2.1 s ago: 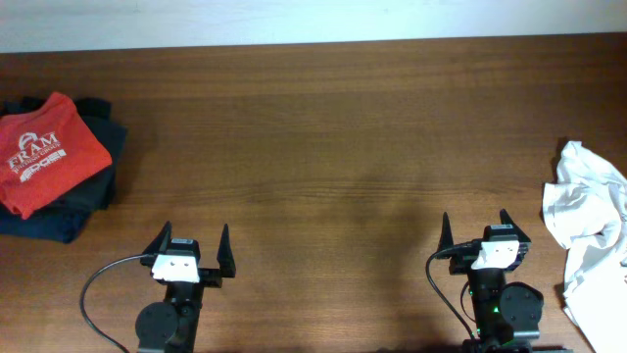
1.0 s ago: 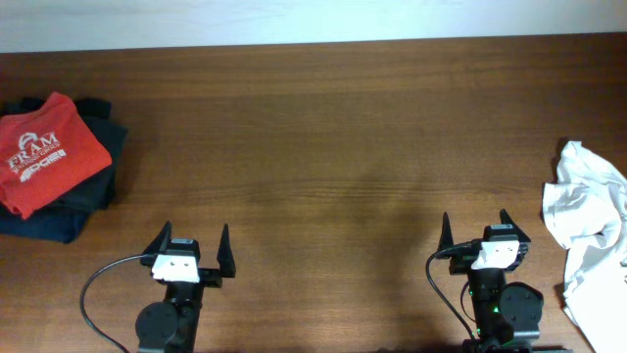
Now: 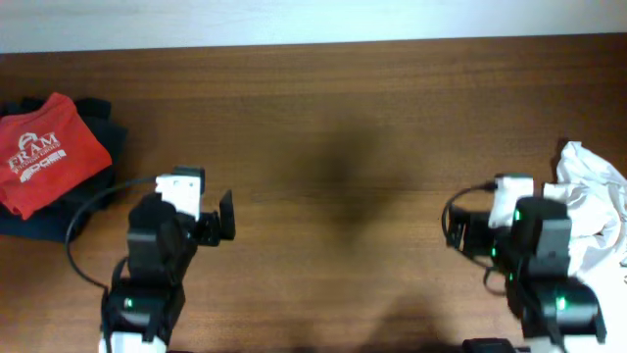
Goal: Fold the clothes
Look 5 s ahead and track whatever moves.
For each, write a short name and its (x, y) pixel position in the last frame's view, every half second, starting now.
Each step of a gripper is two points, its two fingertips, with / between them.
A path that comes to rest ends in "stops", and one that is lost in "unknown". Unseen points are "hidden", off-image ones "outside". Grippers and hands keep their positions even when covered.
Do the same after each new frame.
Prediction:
white printed T-shirt: (600, 240) (600, 240) (594, 230) (578, 207) (564, 190) (560, 188) (500, 181) (437, 175) (437, 175) (437, 175) (326, 151)
robot's left gripper: (174, 196)/(227, 199) (182, 182)/(233, 186) (182, 181)/(233, 186) (182, 181)/(233, 186) (182, 181)/(233, 186) (182, 181)/(233, 186) (182, 181)/(233, 186) (183, 174)/(234, 179) (271, 171)/(307, 178) (326, 184)/(327, 184) (187, 85)/(194, 80)
robot's right gripper: (452, 210)/(505, 210) (523, 203)/(562, 227) (551, 208)/(551, 208) (496, 39)/(536, 57) (528, 162)/(565, 179) (527, 208)/(533, 211) (417, 124)/(417, 124) (386, 136)/(430, 134) (486, 160)/(531, 176) stops

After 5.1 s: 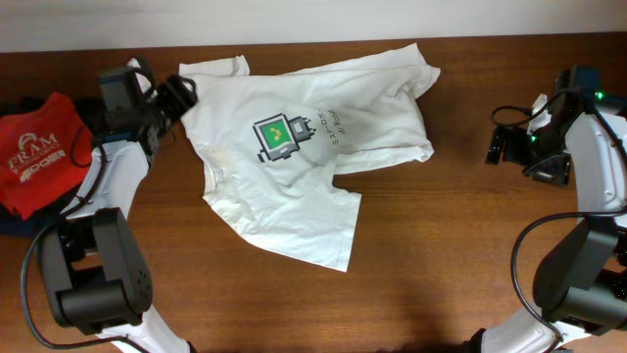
white printed T-shirt: (298, 145) (298, 145) (298, 145) (292, 150) (276, 166) (276, 166) (277, 165) (278, 164) (279, 163) (278, 160) (276, 158)
robot's left gripper: (172, 102)/(194, 84) (219, 228)/(254, 198) (253, 251)/(280, 230) (240, 257)/(240, 257) (188, 258)/(188, 258) (191, 255)/(191, 255) (191, 255)/(191, 255) (195, 251)/(195, 251) stops
robot's right gripper: (488, 161)/(533, 177) (488, 161)/(533, 176) (488, 161)/(533, 176) (484, 159)/(528, 175) (407, 160)/(435, 162) (403, 130)/(424, 135) (444, 104)/(444, 104) (446, 115)/(491, 122) (416, 169)/(456, 172) (418, 39)/(421, 39) (398, 113)/(426, 113)

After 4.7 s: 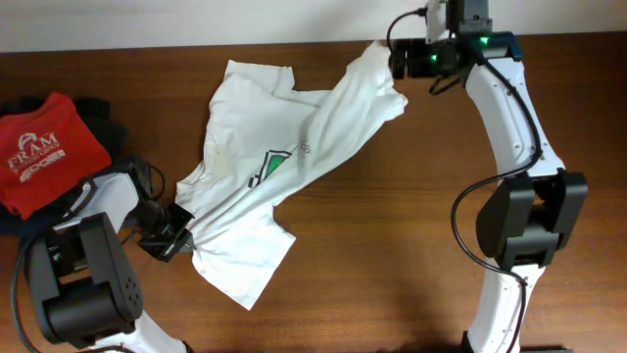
white printed T-shirt: (276, 158) (276, 158) (276, 158) (278, 156) (286, 157) (284, 158) (283, 159) (283, 159) (292, 127) (315, 108) (310, 122)
robot's left gripper: (195, 251)/(195, 251) (195, 251)/(195, 251) (195, 251)/(195, 251) (194, 251)/(194, 251) (195, 250)/(195, 250) (195, 249)/(195, 249) (195, 249)/(195, 249) (195, 249)/(195, 249) (160, 167)/(160, 167) (119, 90)/(119, 90) (27, 27)/(27, 27)
robot's right gripper: (390, 60)/(432, 60) (387, 131)/(413, 130) (359, 123)/(361, 123) (374, 95)/(374, 95) (415, 126)/(415, 126) (393, 107)/(424, 100) (381, 130)/(399, 130) (389, 134)/(390, 134) (470, 94)/(471, 94) (536, 83)/(536, 83) outside

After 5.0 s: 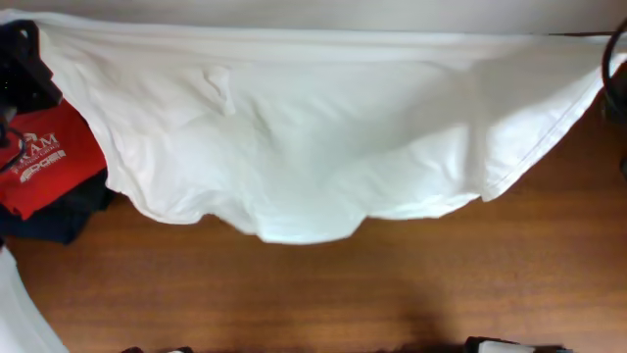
white printed T-shirt: (310, 122) (326, 127) (343, 133) (360, 146) (361, 157) (360, 165) (357, 158) (355, 152) (353, 146) stops
robot's left gripper: (27, 27)/(27, 27) outside (158, 63)/(158, 63) (230, 227)/(230, 227) (222, 241)/(222, 241) (221, 221)/(221, 221) (226, 173)/(226, 173) (212, 171)/(242, 158) (278, 178)/(311, 184) (297, 198)/(297, 198) (250, 149)/(285, 156)
robot's right gripper: outside outside (565, 55)/(565, 55) (518, 187)/(518, 187) (536, 202)/(537, 203) (528, 208)/(529, 208) (501, 152)/(501, 152) (487, 149)/(504, 155) (481, 180)/(487, 182) stops

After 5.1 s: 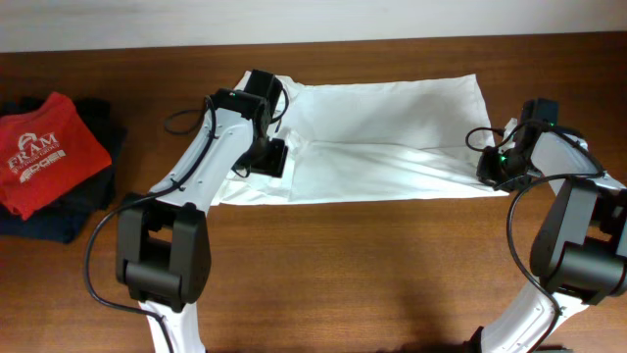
white printed T-shirt: (357, 142) (357, 142) (357, 142) (357, 142) (357, 142) (357, 144) (359, 156) (360, 167) stops
robot's left gripper: (246, 164)/(278, 170) (241, 182)/(266, 178) (250, 176)/(250, 176) (213, 163)/(226, 159) (225, 181)/(233, 179) (225, 181)/(234, 178) (223, 180)/(232, 177) (214, 219)/(223, 217) (207, 178)/(223, 174) (233, 72)/(260, 68) (249, 99)/(265, 96)
robot's right gripper: (481, 180)/(487, 183) (481, 180)/(487, 183) (482, 181)/(489, 183) (483, 181)/(489, 183) (487, 147)/(499, 151) (480, 157)/(481, 157) (483, 143)/(488, 146) (484, 189)/(486, 190) (495, 185)/(521, 196) (505, 149)/(540, 162) (504, 150)/(540, 163)

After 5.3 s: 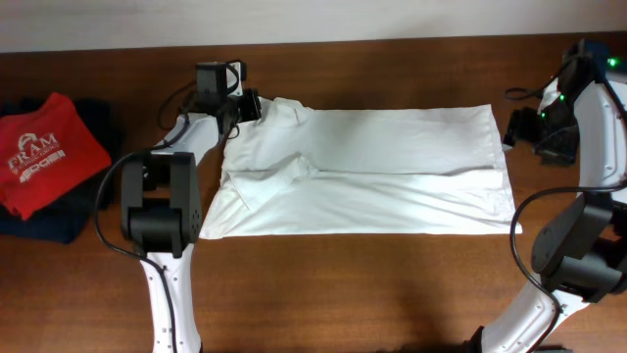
white printed T-shirt: (361, 172) (361, 172) (361, 172) (361, 172) (362, 173) (357, 195) (355, 196) (354, 197) stops
robot's left gripper: (260, 101)/(260, 101) (244, 96)/(244, 96) (253, 109)/(253, 109) (253, 113)/(253, 113) (235, 101)/(235, 101) (222, 155)/(222, 155) (220, 172)/(220, 172) (230, 166)/(230, 166) (230, 166)/(230, 166) (230, 164)/(230, 164) (212, 189)/(212, 189)
robot's right gripper: (505, 148)/(540, 161) (502, 90)/(536, 102) (476, 108)/(488, 112) (479, 103)/(492, 106) (507, 109)/(507, 109) (518, 155)/(520, 156) (491, 172)/(506, 180) (491, 181)/(502, 186) (490, 185)/(499, 189) (502, 171)/(502, 171) (523, 174)/(523, 174)

